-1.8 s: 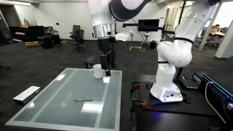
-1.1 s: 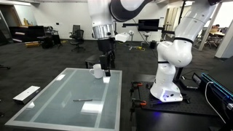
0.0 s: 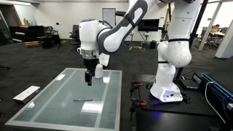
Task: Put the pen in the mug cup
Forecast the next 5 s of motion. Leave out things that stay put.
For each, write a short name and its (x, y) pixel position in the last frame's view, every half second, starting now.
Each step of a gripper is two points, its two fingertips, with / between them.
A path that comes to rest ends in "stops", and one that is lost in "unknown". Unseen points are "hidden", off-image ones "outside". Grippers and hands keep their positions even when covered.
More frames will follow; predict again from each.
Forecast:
dark pen: (83, 100) (83, 100) (83, 100) (83, 100) (83, 100) (83, 100) (83, 100) (83, 100) (82, 100) (83, 98) (85, 92)
gripper: (93, 76)/(90, 85) (89, 82)/(88, 91) (88, 86)/(86, 95) (86, 87)/(85, 96) (86, 88)/(84, 97) (84, 89)/(83, 98) (83, 92)/(81, 100) (82, 95)/(81, 101) (82, 98)/(82, 100) (80, 101)/(80, 103) (79, 95)/(79, 96)

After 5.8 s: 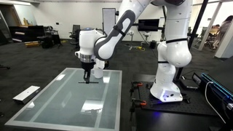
dark pen: (88, 83) (89, 80) (90, 77) (90, 74) (90, 71) hidden hidden hidden hidden hidden hidden
gripper: (87, 82)/(87, 83) (91, 77)/(90, 78) (91, 76)/(90, 77) (88, 73)/(88, 74) (87, 70)/(87, 71) (86, 66)/(85, 67) (84, 63)/(83, 64) (88, 58)/(87, 59) (91, 54)/(90, 54) (93, 52)/(92, 53) (95, 53)/(94, 53)

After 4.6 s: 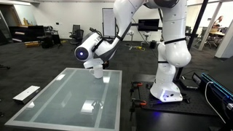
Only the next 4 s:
gripper: (93, 52)/(92, 53) (96, 53)/(95, 53) (98, 56)/(97, 56) (99, 59)/(98, 59) (99, 60)/(97, 60) (101, 60)/(94, 61) (100, 58)/(91, 59) (101, 49)/(91, 50) (101, 45)/(91, 44)

